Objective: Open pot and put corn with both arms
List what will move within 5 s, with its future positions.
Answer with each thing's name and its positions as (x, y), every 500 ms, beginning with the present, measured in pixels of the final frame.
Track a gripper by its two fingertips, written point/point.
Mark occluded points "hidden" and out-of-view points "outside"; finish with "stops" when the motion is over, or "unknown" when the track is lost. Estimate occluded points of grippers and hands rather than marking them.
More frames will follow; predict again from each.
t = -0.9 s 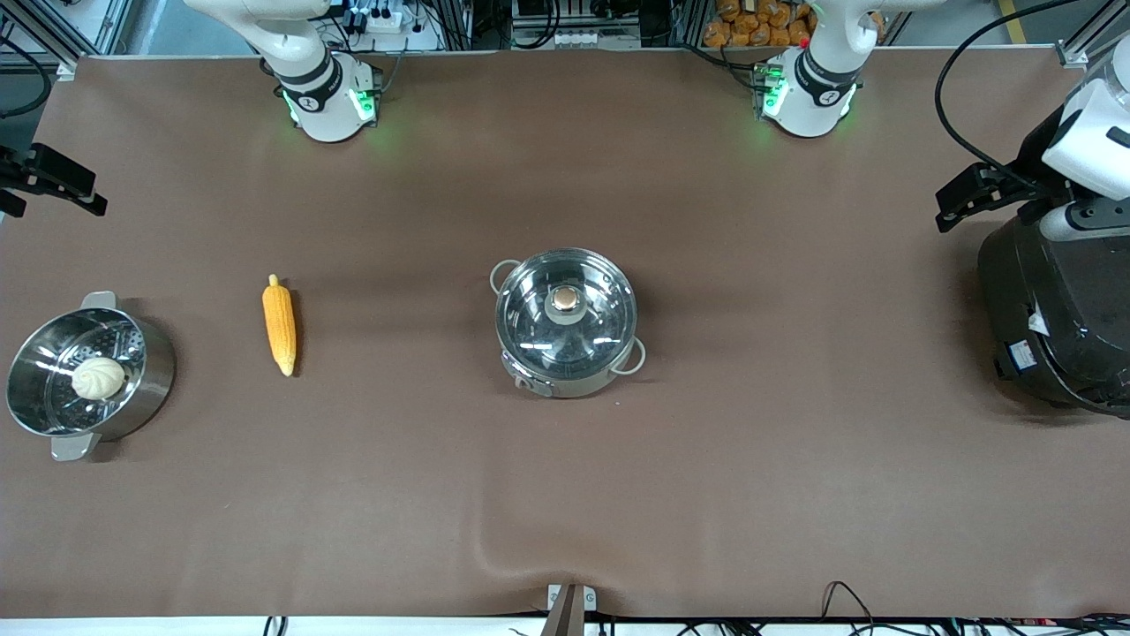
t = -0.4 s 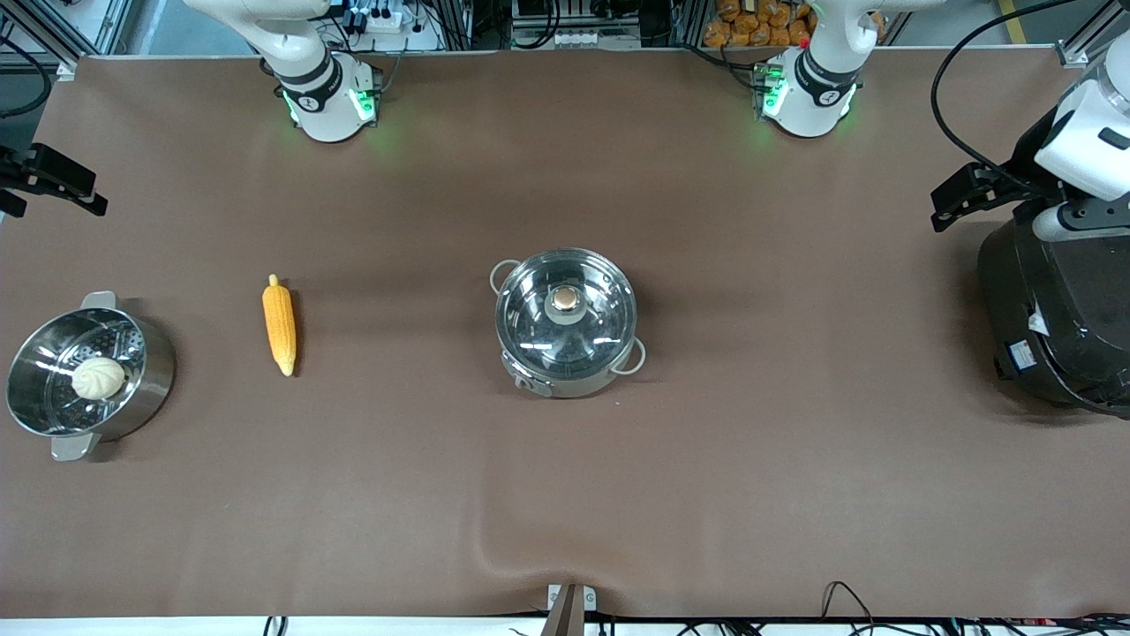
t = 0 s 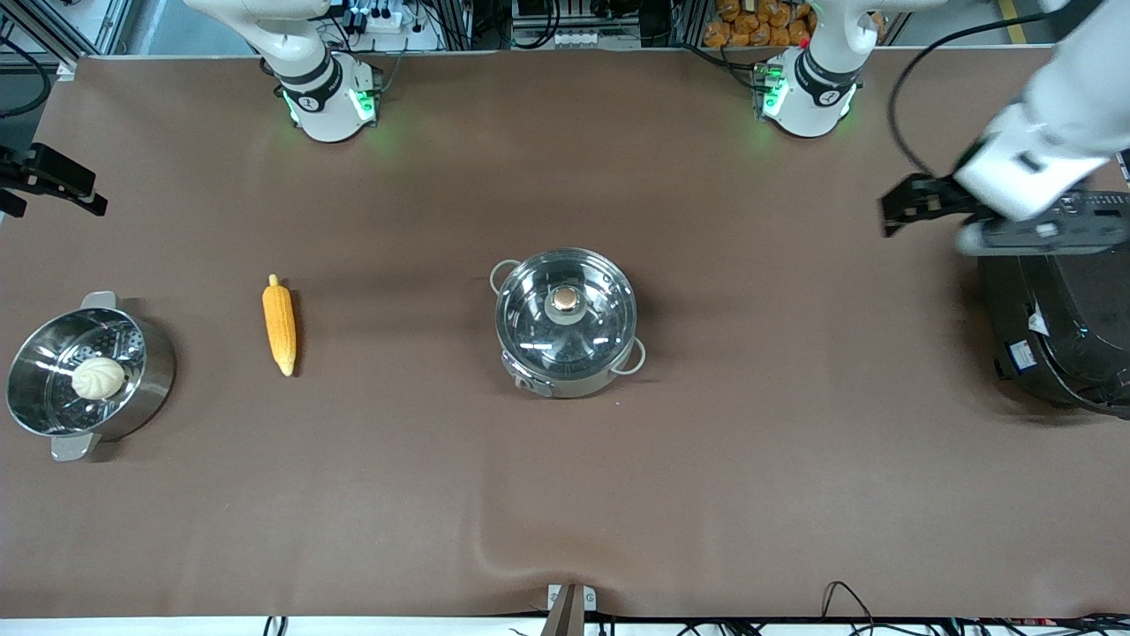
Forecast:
robot's left gripper: (884, 232)/(957, 232) (702, 227)/(769, 228) (535, 249)/(590, 237) (505, 281)/(554, 265) (521, 282)/(571, 266) (533, 292)/(584, 277) (542, 298)/(588, 285) (547, 307)/(586, 296) (548, 312)/(582, 303) stops
robot's right gripper: (28, 211)/(103, 210) (78, 230)/(148, 227) (150, 289)/(211, 287) (205, 312)/(258, 310) (234, 313)/(283, 309) (225, 329)/(273, 321) (261, 325)/(305, 314) (256, 327)/(295, 316) (267, 329)/(286, 324) (254, 327)/(271, 321) (267, 322)/(285, 317)

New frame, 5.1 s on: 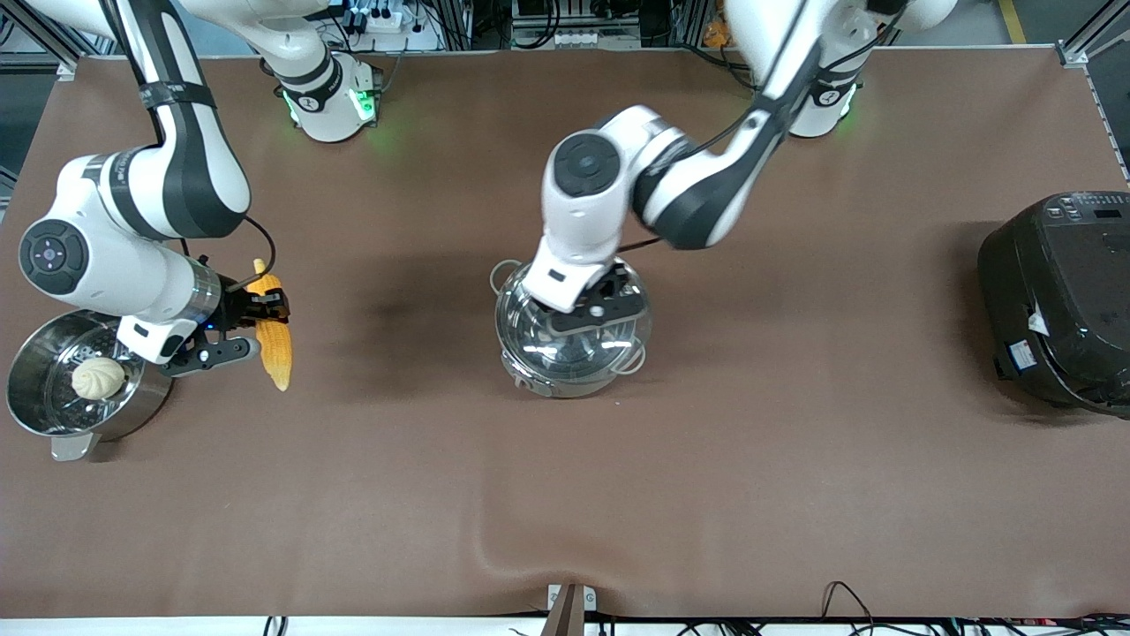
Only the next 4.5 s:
yellow corn cob: (272, 327) (351, 315) (503, 309) (559, 315) stops
glass pot lid with knob: (574, 313) (706, 306) (794, 325) (806, 336) (787, 339) stops
robot's left gripper: (561, 312)/(589, 305) (687, 303)/(722, 300) (808, 325)/(840, 322) (799, 337)/(826, 334) (780, 338)/(805, 336) (775, 343)/(812, 340) (824, 304)/(887, 300) (878, 279)/(950, 272) (910, 267)/(985, 257) (959, 271)/(1034, 260)
robot's right gripper: (266, 322)/(284, 317) (338, 311)/(357, 308) (506, 280)/(526, 280) (550, 295)/(571, 297) (536, 293)/(587, 299) (410, 332)/(465, 339) (246, 312)/(305, 316) (144, 234)/(210, 240) (84, 218)/(153, 227) (69, 232)/(139, 243)

